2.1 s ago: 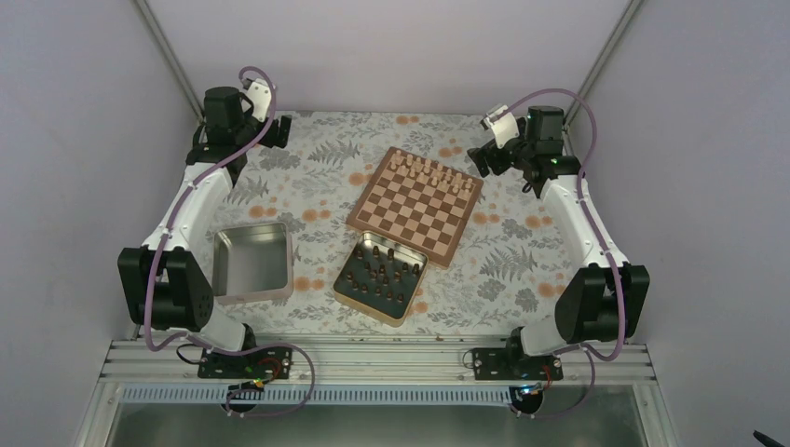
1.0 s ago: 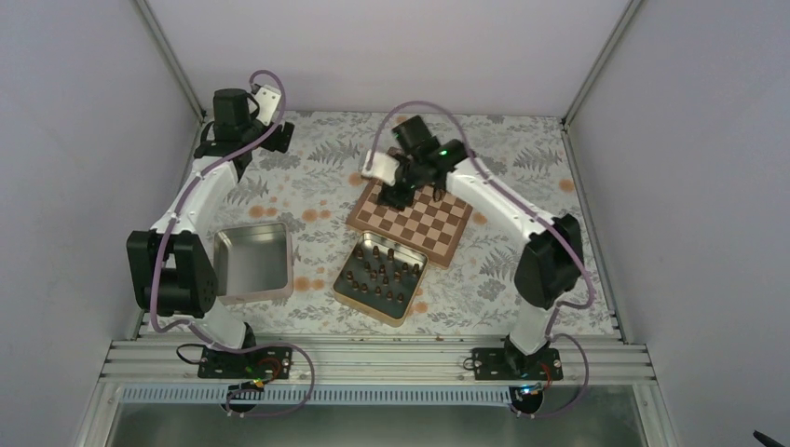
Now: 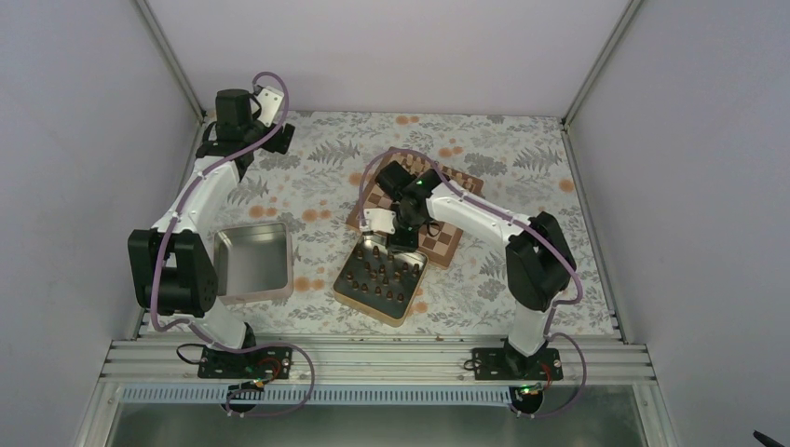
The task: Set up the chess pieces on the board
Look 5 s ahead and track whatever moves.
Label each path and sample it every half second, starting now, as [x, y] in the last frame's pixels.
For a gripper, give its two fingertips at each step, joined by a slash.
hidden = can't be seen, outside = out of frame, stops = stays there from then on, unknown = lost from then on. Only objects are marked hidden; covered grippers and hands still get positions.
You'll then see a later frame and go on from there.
dark chess king: [390, 254] [390, 254] [390, 254] [390, 254] [389, 252] [384, 245] [397, 216] [395, 210] [395, 214] [396, 220] [397, 225]
robot's right gripper: [391, 253]/[392, 237] [391, 257]/[392, 243] [390, 257]/[390, 246] [388, 256]/[388, 248] [389, 254]/[389, 249] [383, 245]/[384, 241] [397, 213]/[397, 209] [393, 197]/[394, 194] [396, 209]/[396, 205] [396, 222]/[397, 219] [396, 222]/[397, 219]

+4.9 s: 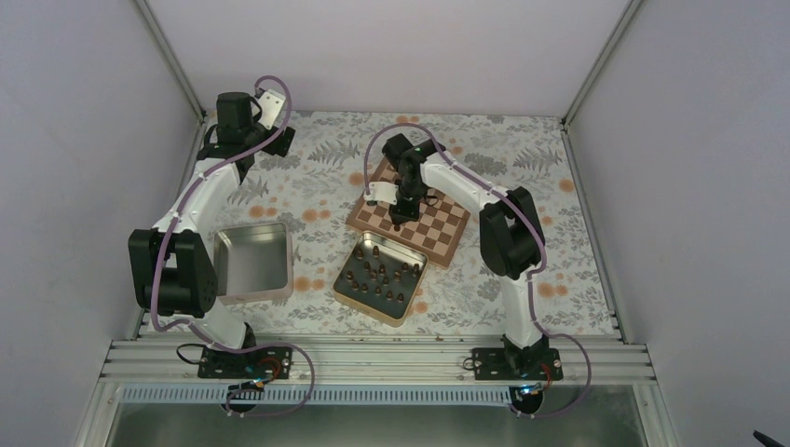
dark chess bishop: [416, 268] [416, 268] [416, 268] [416, 268] [416, 268] [416, 268] [416, 268] [416, 268] [410, 256] [404, 242] [409, 224]
robot's right gripper: [396, 222]/[397, 219] [397, 226]/[398, 218] [392, 212]/[394, 199] [385, 248]/[385, 237] [405, 268]/[406, 257] [410, 266]/[411, 254] [416, 267]/[418, 255] [417, 270]/[419, 260] [416, 267]/[417, 263] [409, 237]/[409, 234] [412, 221]/[413, 218]

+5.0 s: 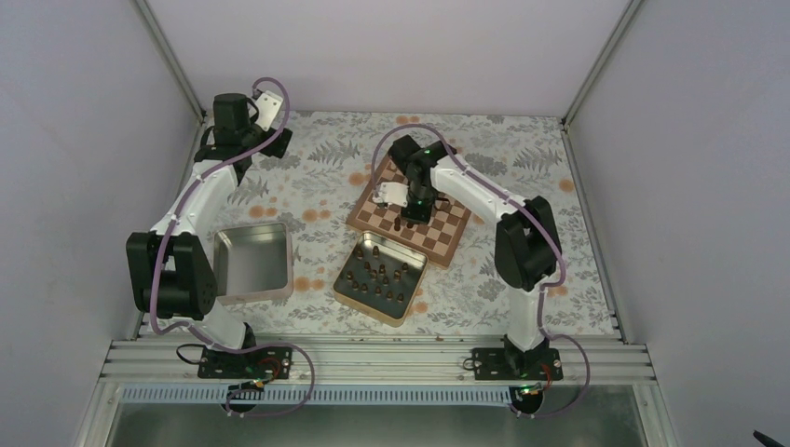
dark chess knight: [397, 275] [397, 275] [397, 275] [397, 275] [397, 275] [397, 275] [397, 275] [397, 275] [406, 263] [420, 246] [432, 230]
robot's right gripper: [412, 221]/[413, 218] [410, 227]/[411, 224] [409, 229]/[410, 226] [409, 232]/[411, 221] [411, 227]/[414, 214] [397, 267]/[399, 254] [393, 272]/[394, 261] [395, 278]/[396, 268] [396, 278]/[397, 273] [399, 264]/[399, 262] [434, 230]/[435, 227]

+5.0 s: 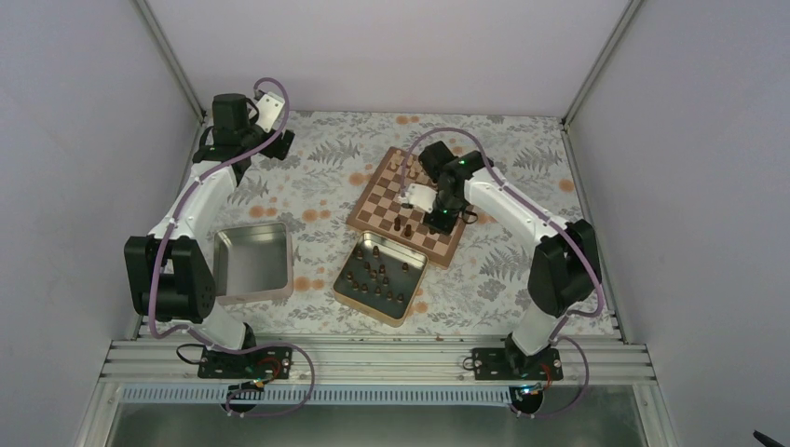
robot's right gripper: [432, 230]/[434, 227] [432, 238]/[434, 235] [429, 238]/[430, 236] [431, 239]/[432, 237] [430, 242]/[434, 235] [424, 227]/[428, 216] [397, 259]/[399, 248] [403, 271]/[405, 260] [403, 270]/[405, 259] [405, 269]/[406, 265] [402, 251]/[403, 249]

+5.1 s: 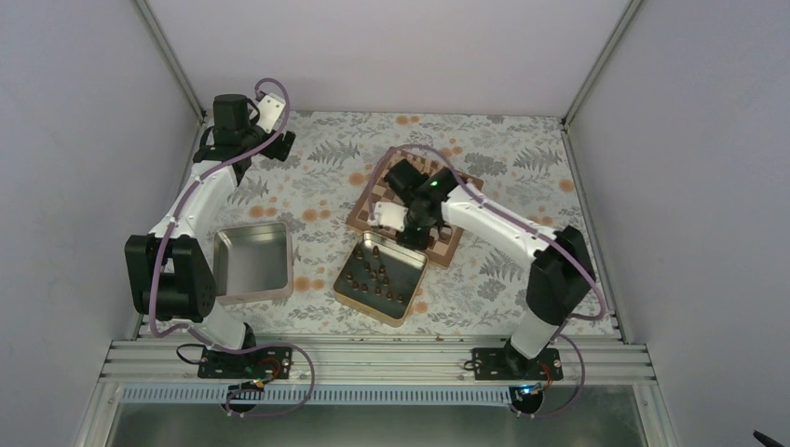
robot's right gripper: [406, 241]/[406, 239] [448, 218]/[449, 216] [448, 235]/[449, 232] [447, 235]/[448, 233] [447, 237]/[449, 233] [443, 221]/[448, 210] [394, 232]/[397, 219] [385, 267]/[386, 255] [383, 271]/[383, 260] stops

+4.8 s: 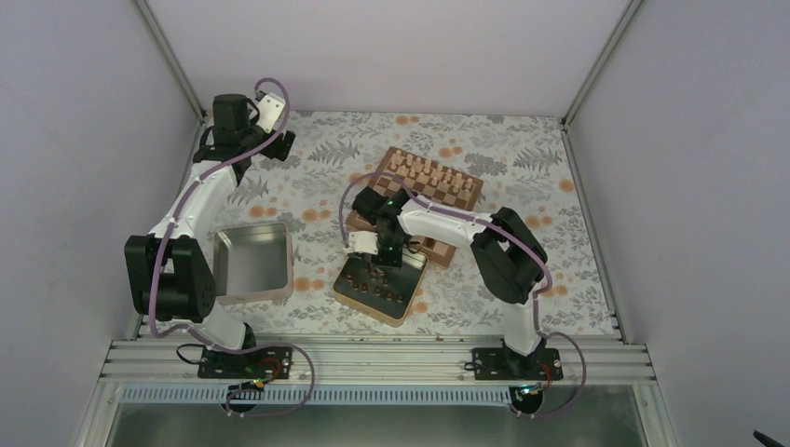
dark chess rook: [381, 269] hidden hidden [444, 246] stops
robot's right gripper: [381, 271]/[381, 263] [381, 270]/[382, 266] [409, 233]/[411, 229] [445, 243]/[447, 240] [442, 247]/[444, 244] [441, 247]/[443, 244] [441, 247]/[444, 242] [433, 223]/[438, 214] [384, 251]/[385, 240] [373, 272]/[374, 261] [373, 276]/[374, 264]

